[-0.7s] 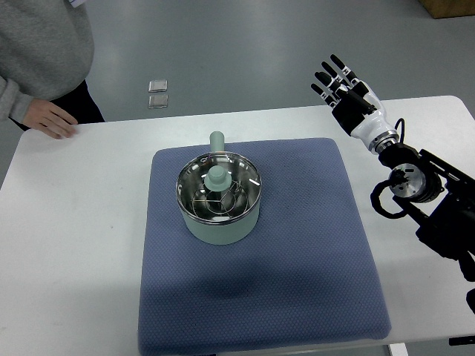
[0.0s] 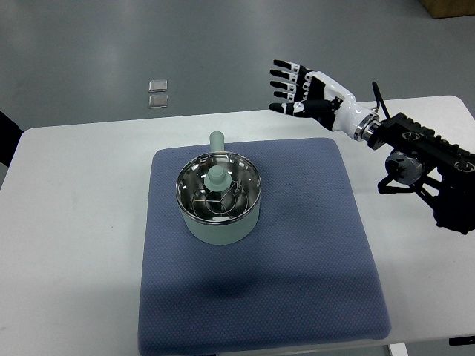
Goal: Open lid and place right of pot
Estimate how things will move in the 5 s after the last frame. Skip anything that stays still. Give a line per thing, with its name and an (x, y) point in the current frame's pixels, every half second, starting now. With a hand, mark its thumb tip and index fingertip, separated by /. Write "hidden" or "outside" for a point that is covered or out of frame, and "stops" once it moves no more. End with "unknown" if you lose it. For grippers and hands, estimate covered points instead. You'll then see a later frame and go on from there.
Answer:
glass lid with green knob: (218, 187) (218, 187) (218, 187) (218, 187) (218, 187) (218, 186) (233, 185) (270, 182) (308, 179) (302, 189) (302, 189)
black and white robot hand: (270, 107)/(275, 63) (258, 131)/(245, 95) (245, 155)/(215, 127) (233, 179)/(185, 159) (230, 178)/(191, 165) (226, 178)/(197, 170) (239, 176)/(217, 171) (276, 172)/(256, 166) (313, 169)/(295, 160) (312, 183)/(290, 168) (305, 110)/(284, 51)

